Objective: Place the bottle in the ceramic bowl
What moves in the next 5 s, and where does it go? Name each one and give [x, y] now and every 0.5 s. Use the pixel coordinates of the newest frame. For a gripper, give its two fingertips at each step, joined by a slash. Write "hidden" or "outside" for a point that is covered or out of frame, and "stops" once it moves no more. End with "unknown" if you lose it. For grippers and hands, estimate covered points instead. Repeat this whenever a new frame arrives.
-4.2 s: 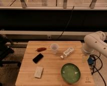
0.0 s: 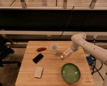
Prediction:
clear plastic bottle with white cap: [68, 53] [68, 53] [68, 53] [68, 53] [68, 53] [68, 53] [68, 52] [68, 51] [69, 50] [69, 53] [70, 58]
robot's right gripper: [73, 58]/[69, 49] [71, 59]/[68, 50] [71, 57]/[67, 48] [71, 57]/[67, 49] [71, 57]/[66, 50] [69, 56]/[66, 52] [68, 53]/[67, 53] [68, 51]/[68, 51] [69, 50]/[68, 50] [70, 54]/[70, 53] [71, 59]/[71, 58]

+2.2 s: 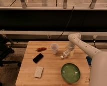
clear plastic bottle with white cap: [68, 53] [68, 53] [68, 52] [68, 50] [69, 51] [70, 55] [70, 60] [70, 65] [70, 68] [70, 71] [70, 72]
robot's right gripper: [70, 57]/[65, 50] [68, 55]/[66, 53] [68, 53]/[67, 52] [68, 51]/[68, 50] [69, 51]/[69, 51] [71, 56]/[70, 55] [72, 61]/[71, 60] [71, 65]/[71, 65] [72, 68]/[71, 67] [73, 73]/[71, 69] [74, 78]/[69, 66]

